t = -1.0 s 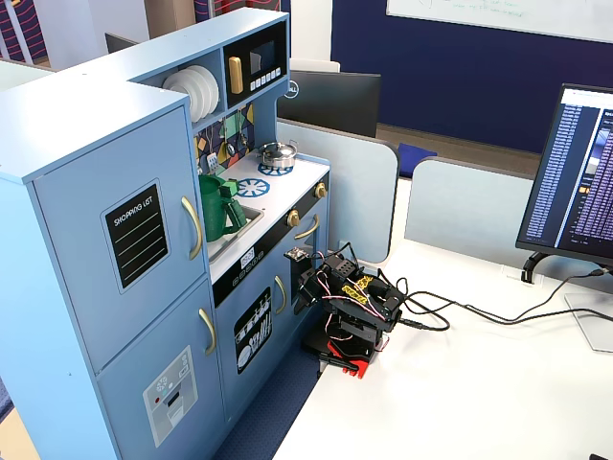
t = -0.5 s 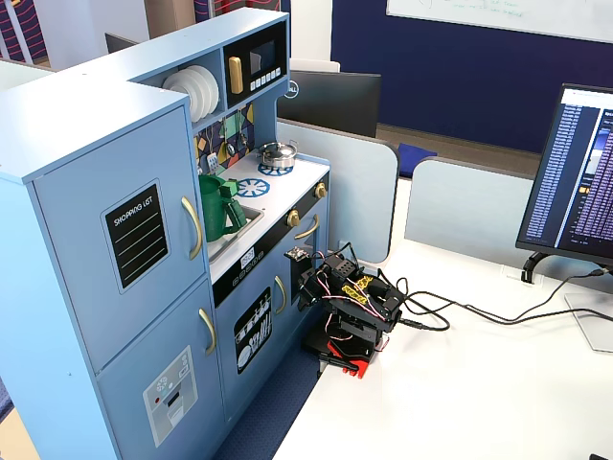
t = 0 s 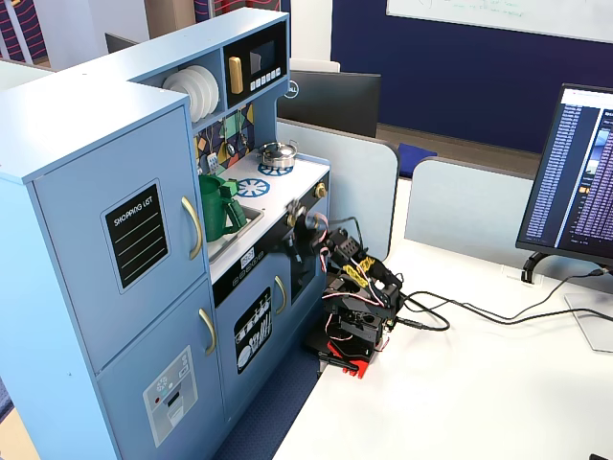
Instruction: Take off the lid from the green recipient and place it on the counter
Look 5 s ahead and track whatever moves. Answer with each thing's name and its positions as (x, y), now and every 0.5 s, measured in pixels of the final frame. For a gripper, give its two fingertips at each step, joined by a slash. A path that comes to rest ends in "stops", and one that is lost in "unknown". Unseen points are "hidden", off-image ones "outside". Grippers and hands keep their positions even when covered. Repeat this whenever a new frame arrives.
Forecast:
green lid: (213, 186) (213, 186) (213, 186) (213, 186) (225, 173) (241, 157) (259, 155) (269, 176) (265, 192) stops
black robot gripper: (270, 252)/(297, 267) (232, 203)/(253, 182) (218, 198)/(239, 179) (211, 196)/(230, 181) (226, 182)/(243, 169) (246, 163)/(261, 155) (266, 160)/(279, 155) (275, 180)/(288, 177) (268, 192)/(284, 188) (266, 202)/(287, 196) (288, 248)/(294, 245)

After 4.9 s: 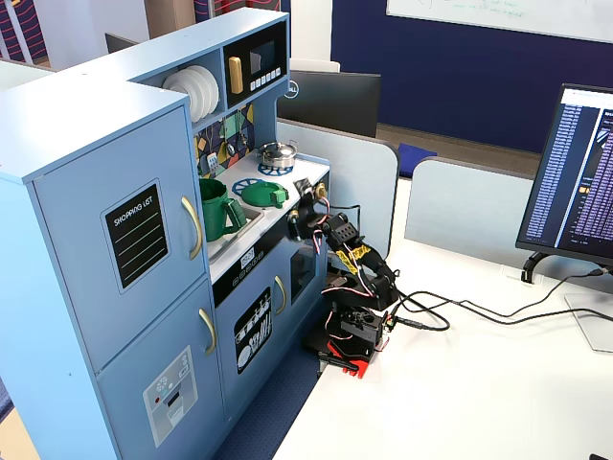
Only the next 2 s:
black robot gripper: (290, 237)/(297, 234) (277, 292)/(281, 290) (274, 308)/(277, 307) (288, 320)/(291, 318) (288, 320)/(291, 319)

